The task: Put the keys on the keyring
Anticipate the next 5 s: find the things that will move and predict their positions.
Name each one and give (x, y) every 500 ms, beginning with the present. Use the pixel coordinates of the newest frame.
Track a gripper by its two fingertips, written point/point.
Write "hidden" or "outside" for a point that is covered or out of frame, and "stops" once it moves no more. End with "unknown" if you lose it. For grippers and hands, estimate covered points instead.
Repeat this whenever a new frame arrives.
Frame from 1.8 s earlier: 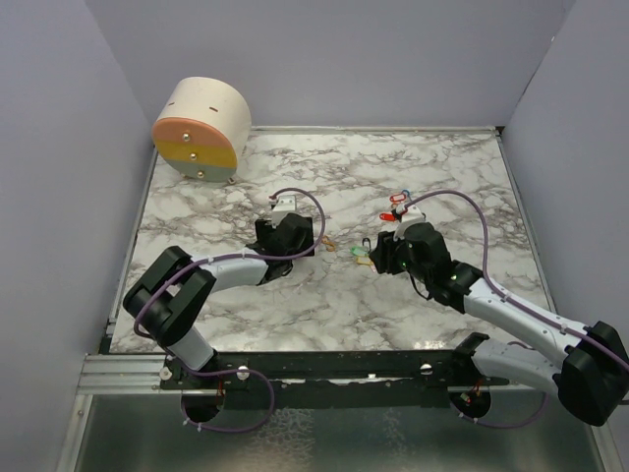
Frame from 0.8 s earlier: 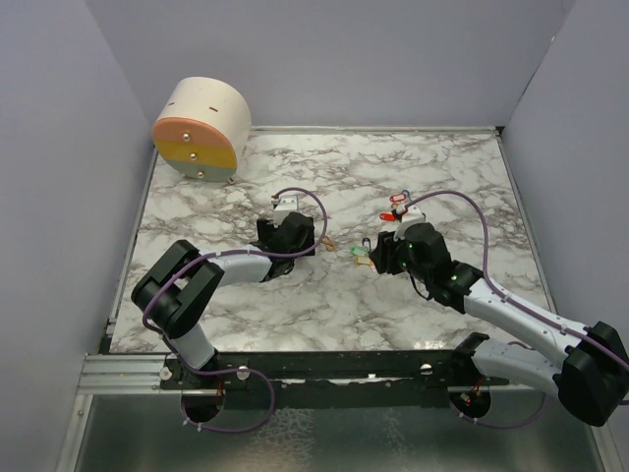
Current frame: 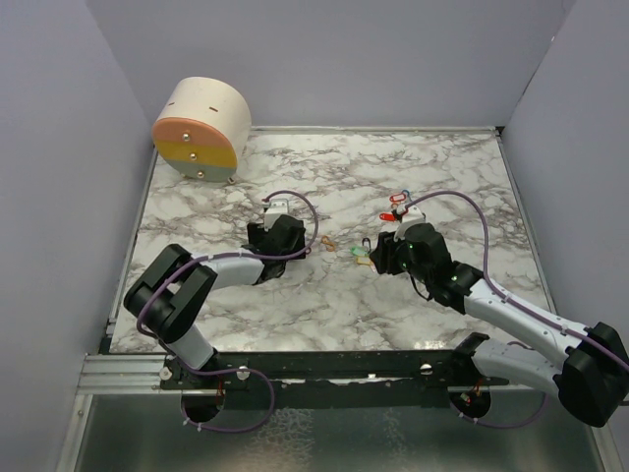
robot's left gripper: (264, 245)/(295, 244) (261, 243)/(292, 242) (263, 246)/(294, 245) (263, 248)/(294, 248) (265, 248)/(295, 249) (271, 246)/(295, 246) (277, 244)/(292, 245) (279, 246)/(291, 246) (287, 247)/(288, 247) stops

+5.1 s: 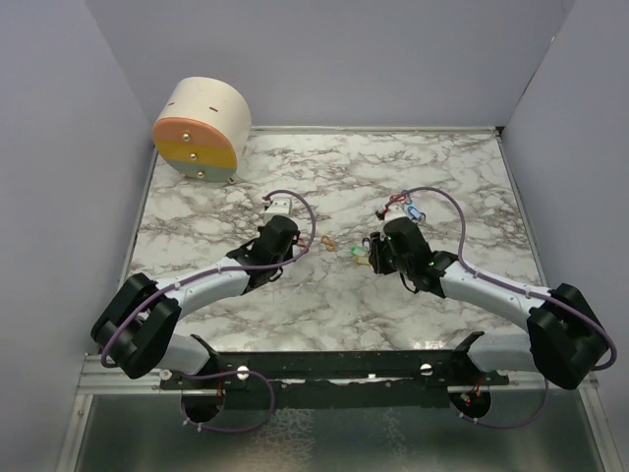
blue carabiner clip: hidden hidden hidden hidden hidden hidden (304, 247) (322, 241) (331, 243) (336, 243) (339, 244)
key with yellow tag: (366, 263) hidden hidden hidden hidden hidden (359, 256) (349, 258) (346, 257) stops
robot's left gripper: (286, 244)/(286, 244) (288, 247)/(289, 247) (289, 248)/(289, 248) (289, 249)/(289, 249) (289, 250)/(289, 250) (289, 248)/(289, 248) (301, 249)/(301, 249) (319, 244)/(320, 244) (330, 247)/(330, 247) (335, 246)/(335, 247) (337, 248)/(337, 248)
robot's right gripper: (370, 259)/(377, 257) (355, 261)/(362, 258) (353, 261)/(359, 258) (354, 262)/(359, 260) (355, 260)/(358, 259) (357, 251)/(358, 251) (356, 245)/(358, 244) (349, 250)/(350, 249) (345, 252)/(346, 251) stops

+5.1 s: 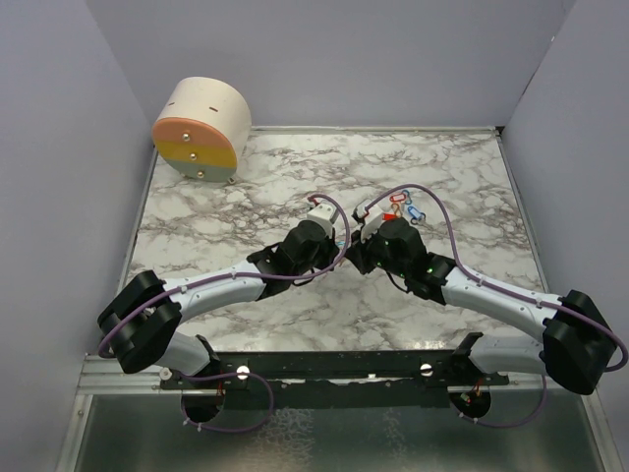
blue carabiner clip: (340, 244) (340, 244) (341, 245) (341, 245) (342, 245) (342, 246) (342, 246) (346, 247) (352, 250) hidden hidden
key with yellow tag: (344, 259) (344, 259) (345, 259) (345, 259) hidden hidden hidden hidden (358, 252) (387, 236) (401, 236)
robot's left gripper: (337, 249)/(338, 249) (338, 250)/(339, 250) (339, 251)/(340, 251) (339, 250)/(340, 250) (340, 251)/(340, 251) (340, 251)/(340, 251) (340, 251)/(341, 251) (336, 249)/(345, 253) (322, 243)/(347, 252) (310, 241)/(343, 251) (310, 242)/(342, 252)
robot's right gripper: (343, 253)/(344, 252) (343, 253)/(344, 252) (343, 253)/(344, 252) (344, 253)/(345, 252) (345, 252)/(347, 251) (347, 250)/(348, 249) (348, 250)/(350, 249) (352, 247)/(353, 246) (357, 245)/(358, 244) (389, 230)/(391, 230) (408, 226)/(409, 226)

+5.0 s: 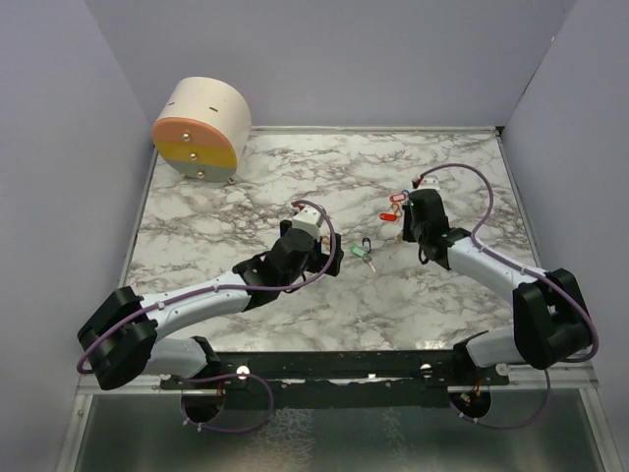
robot's right gripper: (407, 226)/(409, 226) (408, 220)/(417, 221) (385, 231)/(394, 230) (371, 248)/(379, 247) (370, 249)/(376, 248) (369, 248)/(374, 247) (369, 248)/(373, 247) (370, 249)/(372, 248) (372, 237)/(373, 237) (369, 246)/(375, 245) (366, 248)/(371, 247)

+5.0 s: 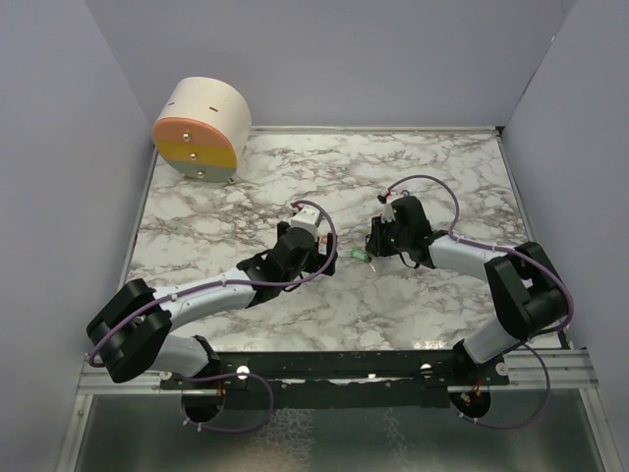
robot's left gripper: (304, 245)/(336, 254) (303, 245)/(335, 253) (302, 245)/(334, 253) (302, 244)/(334, 253) (298, 243)/(331, 250) (286, 246)/(317, 248) (283, 247)/(313, 247) (284, 244)/(313, 244) (276, 245)/(304, 244) (272, 247)/(300, 246) (287, 244)/(305, 245)
robot's right gripper: (366, 248)/(371, 247) (367, 248)/(372, 247) (368, 246)/(371, 246) (369, 245)/(370, 245) (373, 232)/(374, 232) (377, 225)/(379, 224) stops

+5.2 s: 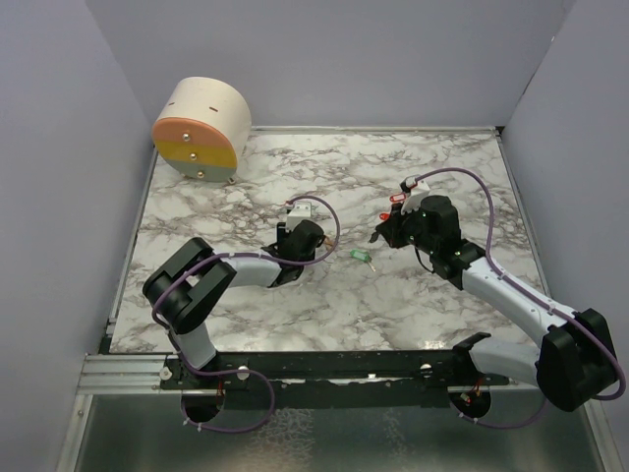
key with black tag: (374, 236) (376, 236) (374, 237) (372, 238) (366, 244) stops
red carabiner clip: hidden hidden hidden (327, 239) (341, 237) (354, 240) (357, 244) (358, 245) stops
robot's left gripper: (290, 244)/(305, 245) (289, 241)/(301, 242) (295, 242)/(296, 242) (302, 244)/(303, 244) (342, 236)/(342, 236) (349, 239)/(350, 239) (351, 241)/(351, 242) stops
robot's right gripper: (377, 227)/(378, 227) (377, 228)/(378, 227) (377, 228)/(378, 227) (375, 229)/(377, 228) (365, 237)/(366, 237) (360, 241)/(362, 240) stops

